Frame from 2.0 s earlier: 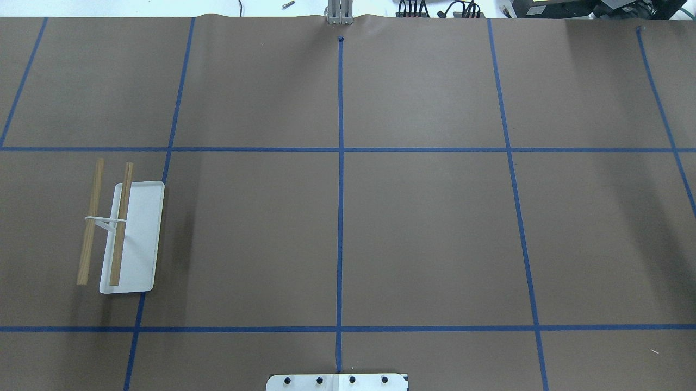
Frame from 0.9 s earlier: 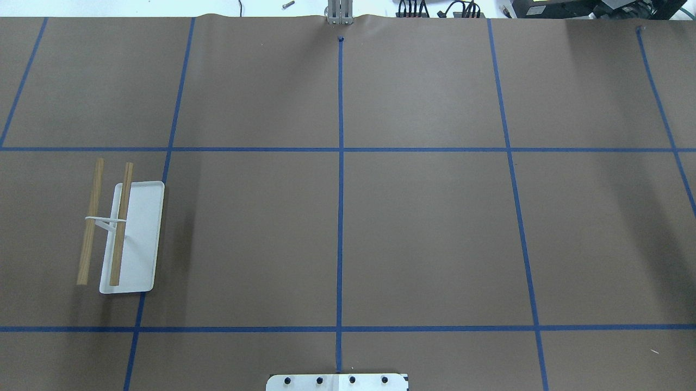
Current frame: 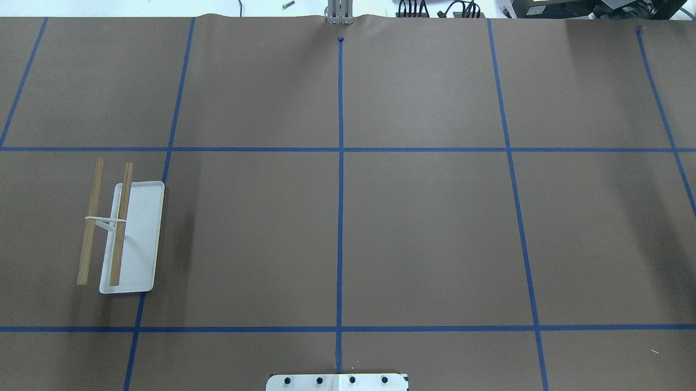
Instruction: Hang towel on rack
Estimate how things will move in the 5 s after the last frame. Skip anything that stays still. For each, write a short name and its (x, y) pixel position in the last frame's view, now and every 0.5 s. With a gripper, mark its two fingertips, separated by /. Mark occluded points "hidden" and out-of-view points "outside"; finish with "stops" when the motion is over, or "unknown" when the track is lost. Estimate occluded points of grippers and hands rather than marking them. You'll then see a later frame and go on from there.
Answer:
blue towel: hidden hidden hidden hidden hidden hidden hidden hidden (689, 133) (644, 123) (541, 128)
robot's left gripper: outside outside outside outside outside outside outside outside outside outside outside/(6, 100)
robot's right gripper: outside outside outside outside outside outside outside outside outside (692, 71)/(692, 71) (555, 81)/(555, 82)

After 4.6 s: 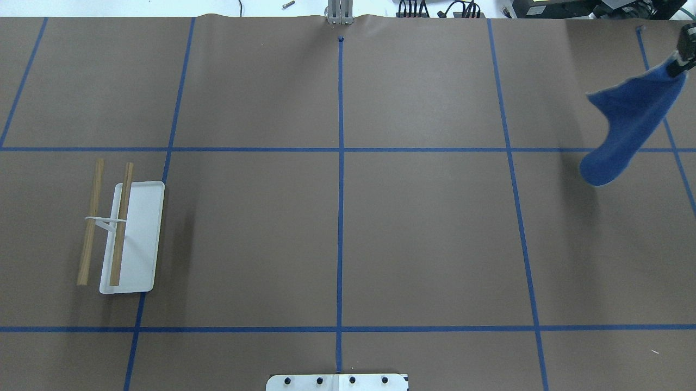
blue towel: (630, 121) (519, 129) (433, 134) (414, 130) (394, 125) (377, 119) (361, 113) (346, 107) (341, 103) (340, 99) (341, 96)
robot's left gripper: outside outside/(26, 94) (85, 102)/(120, 75) (162, 109)/(193, 93) (229, 130)/(257, 107) (270, 149)/(291, 104) (288, 151)/(298, 100) (296, 150)/(296, 97) (303, 154)/(300, 101) (310, 158)/(307, 106) (314, 160)/(310, 109)
robot's right gripper: (667, 73)/(667, 73) (530, 80)/(531, 81) (447, 79)/(448, 79) (419, 75)/(420, 76) (402, 68)/(402, 69) (371, 50)/(372, 50) (353, 35)/(354, 36) (346, 35)/(346, 36) (342, 31)/(342, 31) (338, 26)/(338, 27) (336, 23)/(337, 24)

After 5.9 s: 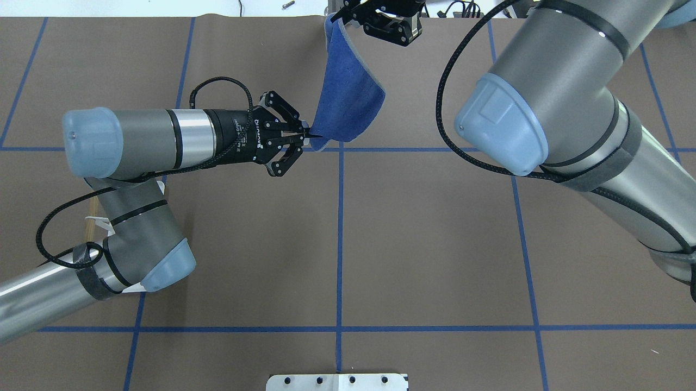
blue towel: (348, 90) (347, 142) (320, 159) (230, 183) (137, 214) (108, 214) (95, 213) (96, 211) (101, 214) (107, 218) (109, 218)
robot's left gripper: (319, 132)/(319, 131) (319, 130)/(319, 129) (290, 132)/(291, 131) (215, 167)/(216, 167) (115, 191)/(115, 191) (55, 185)/(55, 185) (38, 183)/(38, 182) (36, 184)/(37, 181) (11, 189)/(16, 175) outside outside
robot's right gripper: (339, 24)/(339, 25) (345, 13)/(367, 46) (377, 2)/(418, 62) (414, 21)/(454, 75) (435, 26)/(475, 76) (441, 26)/(481, 76) (441, 26)/(481, 76) (444, 28)/(484, 77) (449, 27)/(489, 75) (489, 33)/(529, 76) (575, 57)/(617, 90)

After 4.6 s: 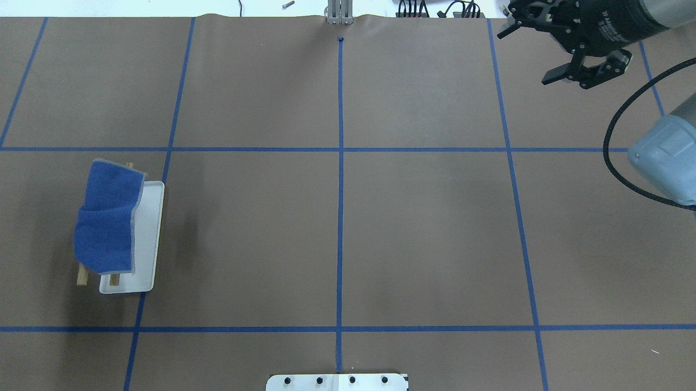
robot's right gripper: (502, 37)/(543, 78) (597, 63)/(640, 94) (691, 109)/outside outside outside outside outside outside outside outside outside

